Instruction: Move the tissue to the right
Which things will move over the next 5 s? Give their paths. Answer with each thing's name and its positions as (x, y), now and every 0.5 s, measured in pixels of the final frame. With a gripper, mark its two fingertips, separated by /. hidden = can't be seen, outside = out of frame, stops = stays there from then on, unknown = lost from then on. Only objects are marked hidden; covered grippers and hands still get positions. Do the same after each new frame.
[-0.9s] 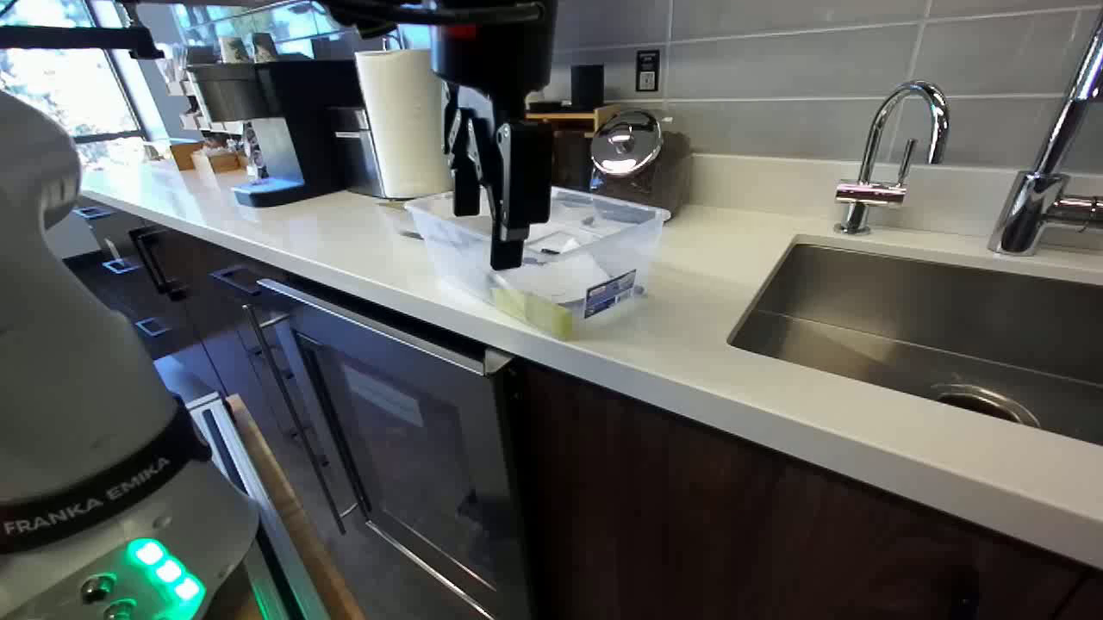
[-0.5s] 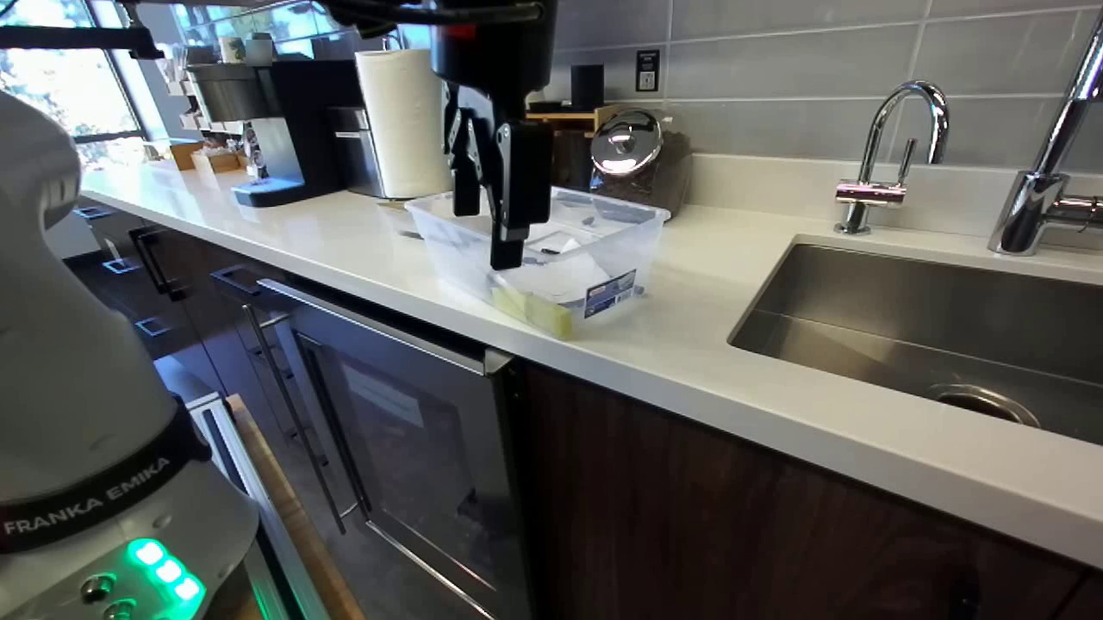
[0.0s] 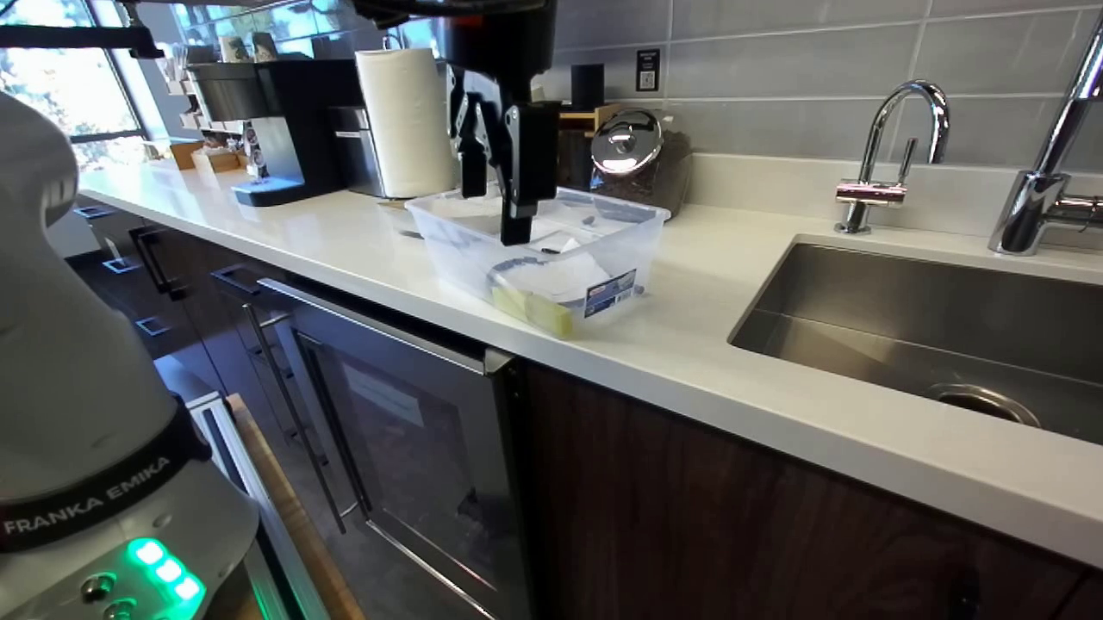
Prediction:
gripper: (516, 243)/(475, 200) (533, 153)/(484, 136) (546, 135)/(500, 129) (563, 157)/(528, 153) (571, 177)/(540, 172) (572, 177)/(541, 172) (568, 194)/(537, 187) (585, 209)/(553, 205) (591, 218)/(559, 214) (595, 226)/(568, 221) (587, 227)/(575, 225)

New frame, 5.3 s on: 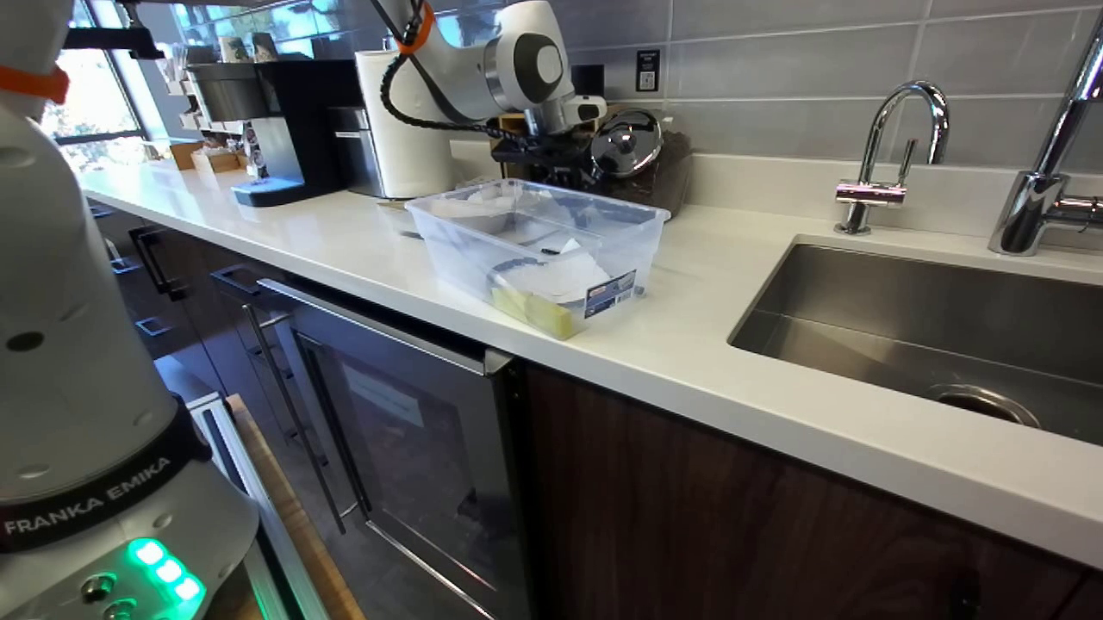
white tissue: (577, 215) (580, 211) (587, 206) (622, 199) (622, 215) (606, 226) (600, 226) (617, 221) stops
gripper: (582, 225)/(581, 225) (585, 212)/(584, 212) (599, 191)/(599, 191) (634, 185)/(634, 185) (632, 201)/(631, 201) (618, 220)/(618, 220) (612, 220)/(607, 222) (631, 197)/(610, 208) (639, 160)/(608, 175) (603, 146)/(570, 149) (580, 96)/(545, 98)

